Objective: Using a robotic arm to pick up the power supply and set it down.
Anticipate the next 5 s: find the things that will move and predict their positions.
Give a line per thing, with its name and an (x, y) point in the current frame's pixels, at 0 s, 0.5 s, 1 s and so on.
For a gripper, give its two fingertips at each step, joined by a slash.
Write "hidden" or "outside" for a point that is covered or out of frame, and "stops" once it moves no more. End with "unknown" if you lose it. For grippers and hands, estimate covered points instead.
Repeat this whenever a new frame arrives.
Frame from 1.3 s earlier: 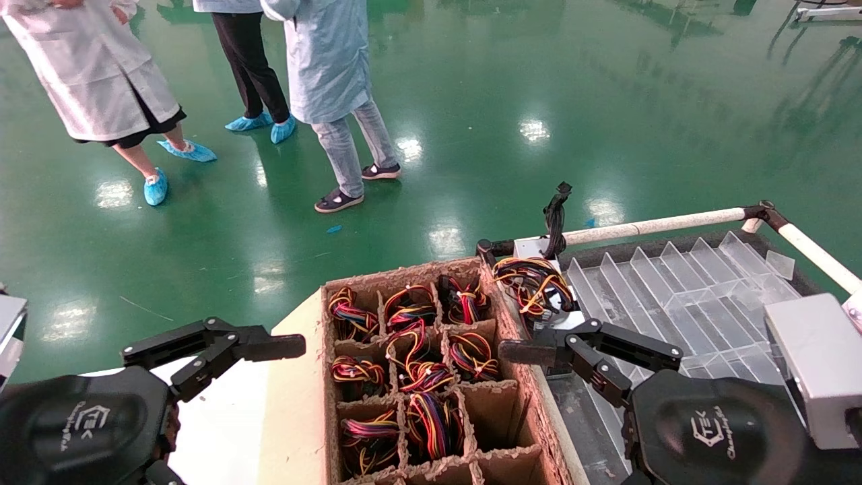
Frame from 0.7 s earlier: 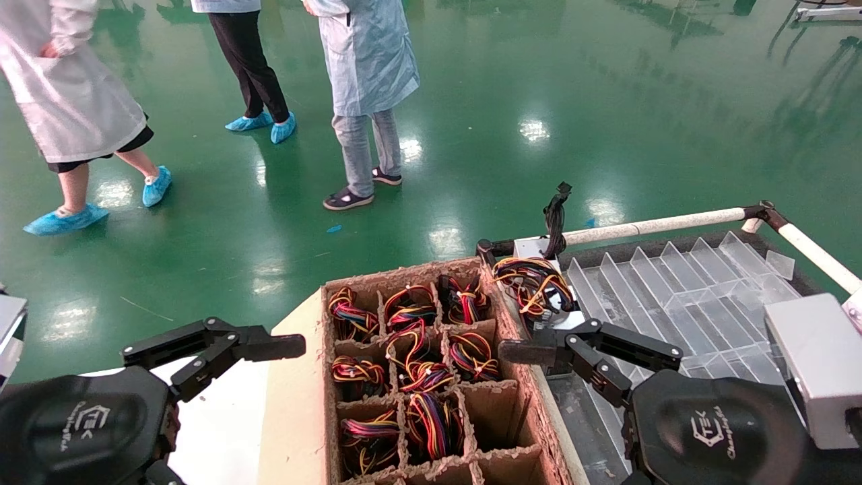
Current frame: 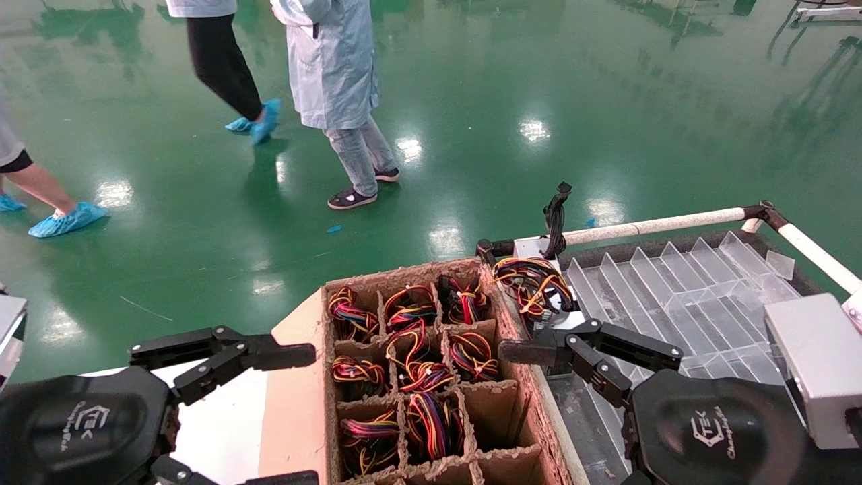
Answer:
grey power supply with coloured cables: (471, 375) (471, 375) (471, 375) (471, 375) (471, 375) (471, 375) (471, 374) (471, 369) (469, 348) (487, 288) (572, 227)
robot's left gripper: (308, 481)/(309, 349) (323, 447)/(322, 369) (329, 417)/(329, 392) (330, 408)/(330, 401) (330, 408)/(330, 401) (330, 408)/(330, 401) (330, 408)/(330, 401) (330, 408)/(330, 401) (329, 421)/(329, 389) (321, 454)/(320, 364) (306, 484)/(308, 347)
robot's right gripper: outside/(509, 383) (521, 441)/(529, 342) (505, 400)/(518, 329) (483, 396)/(495, 335) (474, 393)/(484, 342) (469, 381)/(475, 352) (471, 372)/(472, 364) (474, 364)/(474, 361) (478, 322)/(479, 319) (509, 231)/(510, 228) (606, 147)/(608, 144)

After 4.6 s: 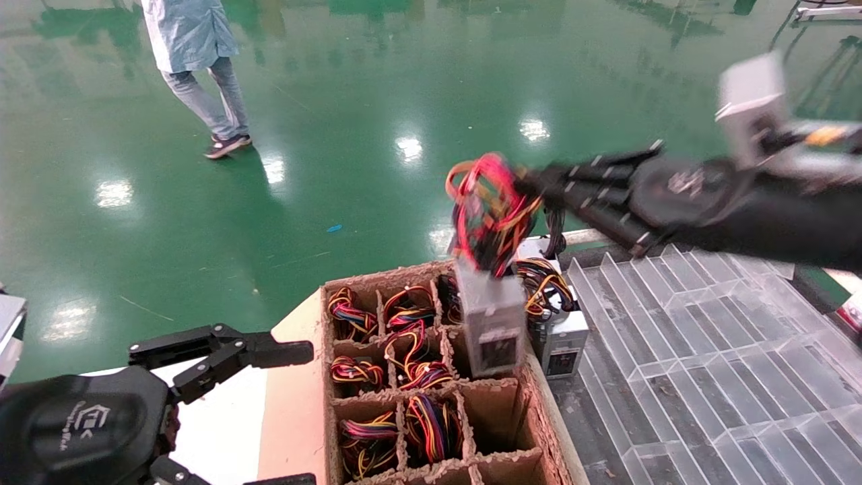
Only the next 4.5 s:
grey power supply with coloured cables: (492, 275) (593, 216) (599, 271) (605, 326) (597, 363) (584, 371) (592, 377) (601, 383) (598, 388) (589, 392)
robot's left gripper: (318, 461)/(318, 360) outside/(306, 345) stops
robot's right gripper: (521, 210)/(523, 207) (632, 143)/(633, 139) (697, 198)/(699, 194) (669, 271)/(670, 268) (619, 311)/(620, 308) (606, 322)/(606, 319) (618, 331)/(619, 328) (630, 338)/(631, 335) (633, 342)/(635, 337) (631, 348)/(636, 330)

